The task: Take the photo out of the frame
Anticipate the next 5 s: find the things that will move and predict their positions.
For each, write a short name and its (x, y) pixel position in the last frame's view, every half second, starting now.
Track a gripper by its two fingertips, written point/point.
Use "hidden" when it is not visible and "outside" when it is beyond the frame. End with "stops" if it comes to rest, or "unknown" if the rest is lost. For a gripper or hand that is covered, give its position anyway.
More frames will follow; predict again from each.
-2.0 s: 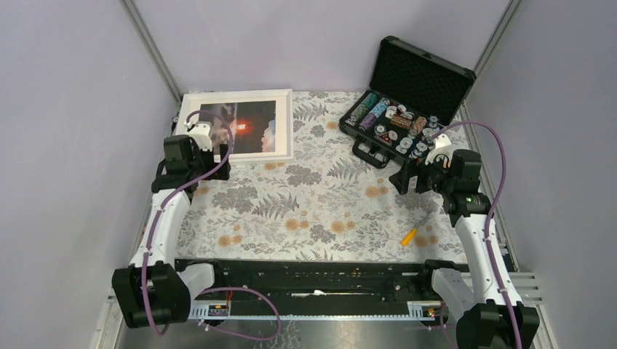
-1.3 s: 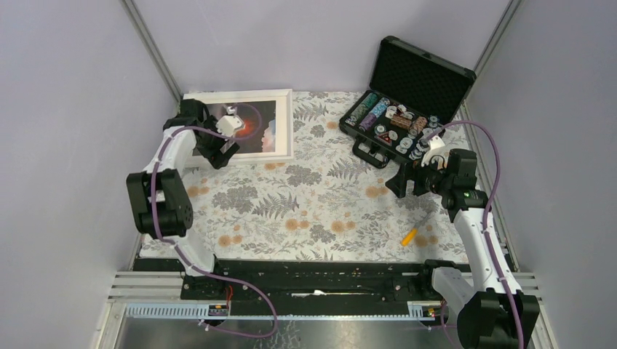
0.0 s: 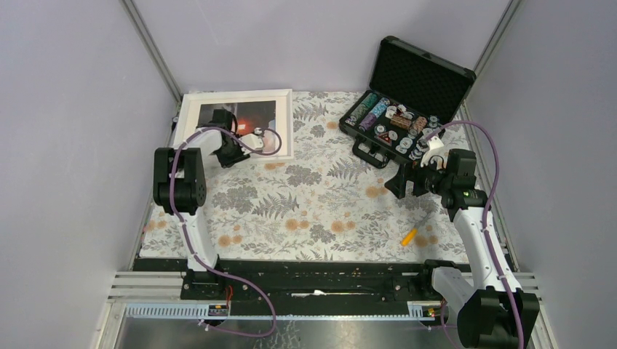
white picture frame with photo: (235, 127) (246, 134) (258, 147) (270, 161) (274, 166) (274, 166) (273, 166) (270, 169) (272, 187) (285, 191) (290, 191)
robot's left gripper: (228, 159)/(230, 166) (254, 169)/(256, 174) (297, 191)/(305, 199) (253, 132)/(267, 140) (247, 136)/(258, 143) (240, 129)/(251, 136) (242, 129)/(250, 134) (233, 140)/(238, 142) (225, 172)/(228, 171) (239, 180)/(242, 178) (241, 191)/(247, 188)
robot's right gripper: (386, 184)/(406, 177) (386, 177)/(406, 170) (385, 179)/(405, 172) (384, 179)/(403, 174) (384, 181)/(403, 175) (383, 181)/(403, 176) (383, 181)/(402, 176) (383, 182)/(402, 177) (381, 182)/(400, 179) (373, 181)/(390, 180) (351, 185)/(368, 183)

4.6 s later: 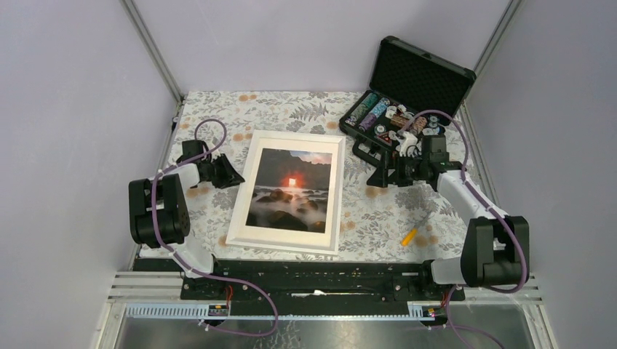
robot's left gripper: (241, 181)/(244, 180) (241, 193)/(248, 189) (242, 194)/(249, 191) (244, 192)/(247, 192) (244, 190)/(244, 190) (241, 184)/(244, 183) (262, 157)/(284, 167) (235, 168)/(258, 168) (244, 187)/(260, 183) (246, 184)/(259, 180) (247, 176)/(258, 174)
robot's right gripper: (367, 182)/(384, 181) (346, 187)/(361, 185) (331, 197)/(346, 196) (329, 196)/(344, 195) (329, 184)/(344, 174) (308, 225)/(316, 202) (346, 190)/(365, 180) (343, 197)/(362, 193) (335, 196)/(351, 195) (333, 194)/(343, 197) (322, 177)/(324, 180)

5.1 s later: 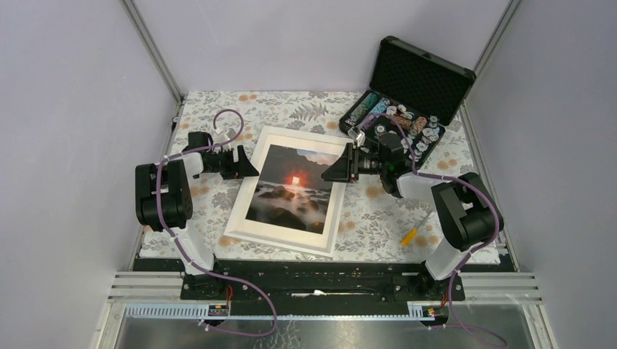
robot's left gripper: (247, 176)/(259, 174) (245, 181)/(255, 179) (246, 180)/(251, 180) (246, 180)/(251, 180) (245, 188)/(251, 189) (246, 188)/(251, 188) (245, 183)/(255, 184) (249, 180)/(253, 181) stops
robot's right gripper: (322, 175)/(325, 177) (338, 187)/(351, 189) (335, 184)/(346, 185) (339, 185)/(346, 184) (340, 184)/(347, 184) (342, 171)/(343, 171) (335, 174)/(352, 172) (325, 182)/(346, 175) (302, 230)/(309, 205) (288, 260)/(289, 236) (290, 257)/(291, 239)

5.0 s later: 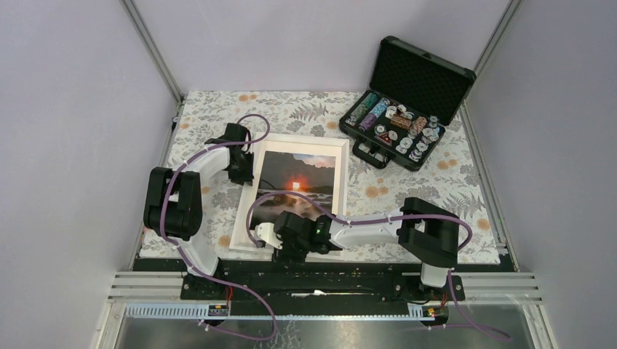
white picture frame with photo: (293, 194) (291, 193) (290, 188) (289, 184) (288, 180) (274, 165) (245, 150) (236, 141) (254, 135) (279, 136) (289, 146)
robot's left gripper: (245, 183)/(250, 183) (239, 182)/(251, 181) (229, 191)/(246, 184) (243, 200)/(253, 188) (251, 199)/(253, 196) (236, 176)/(239, 173) (212, 148)/(218, 146) (214, 135)/(222, 135) (244, 129)/(251, 130) (282, 134)/(299, 138) (298, 148)/(314, 151)
robot's right gripper: (290, 258)/(292, 239) (289, 251)/(289, 246) (292, 248)/(292, 243) (287, 239)/(288, 234) (284, 236)/(284, 231) (285, 190)/(299, 166) (297, 166)/(315, 154) (306, 144)/(322, 145) (308, 130)/(320, 142) (307, 118)/(315, 132) (325, 125)/(331, 142)

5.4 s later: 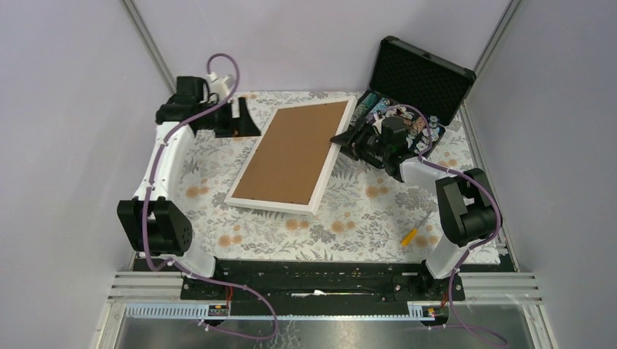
white picture frame with photo: (291, 154) (291, 164) (284, 169) (278, 184) stops
yellow-handled screwdriver: (414, 231) (414, 231) (414, 231) (414, 231) (414, 231) (414, 231) (414, 231) hidden (374, 183) (337, 176) (313, 174)
robot's left gripper: (243, 134)/(261, 133) (233, 156)/(246, 155) (238, 166)/(249, 166) (229, 187)/(241, 187) (215, 179)/(235, 181) (232, 171)/(250, 182) (245, 176)/(261, 188) (247, 176)/(263, 187) (256, 172)/(270, 179) (280, 175)/(287, 185) (302, 173)/(308, 180)
robot's right gripper: (331, 138)/(335, 145) (336, 157)/(341, 161) (327, 165)/(333, 168) (319, 173)/(331, 176) (326, 170)/(344, 166) (384, 225)/(386, 201) (405, 245)/(397, 224) (403, 240)/(399, 232) (371, 196)/(371, 193) (323, 172)/(324, 170) (303, 155)/(304, 155)

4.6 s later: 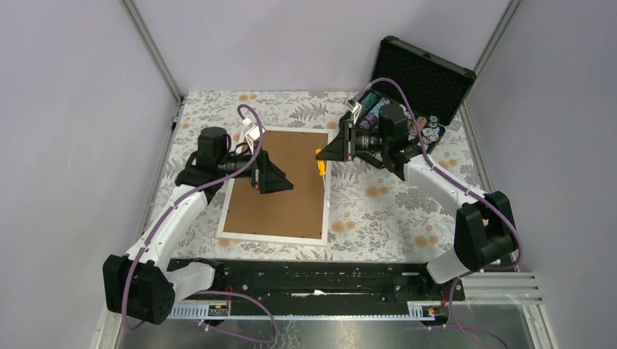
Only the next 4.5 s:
yellow-handled screwdriver: (323, 174) (310, 174) (302, 169) (289, 147) (280, 134) (286, 163) (292, 192) (292, 201) (290, 203) (288, 206)
robot's left gripper: (286, 175)/(293, 184) (305, 173)/(309, 176) (308, 164)/(308, 164) (289, 135)/(289, 135) (286, 133)/(286, 132) (276, 155)/(285, 165) (286, 196)/(285, 199) (285, 192)/(284, 194) (294, 204)/(293, 207) (295, 209)/(295, 210)
robot's right gripper: (316, 156)/(317, 156) (299, 157)/(300, 157) (294, 142)/(302, 140) (292, 171)/(298, 167) (288, 163)/(288, 163) (307, 195)/(307, 195) (314, 217)/(314, 217) (309, 220)/(309, 220) (308, 224)/(308, 224) (310, 226)/(310, 226)

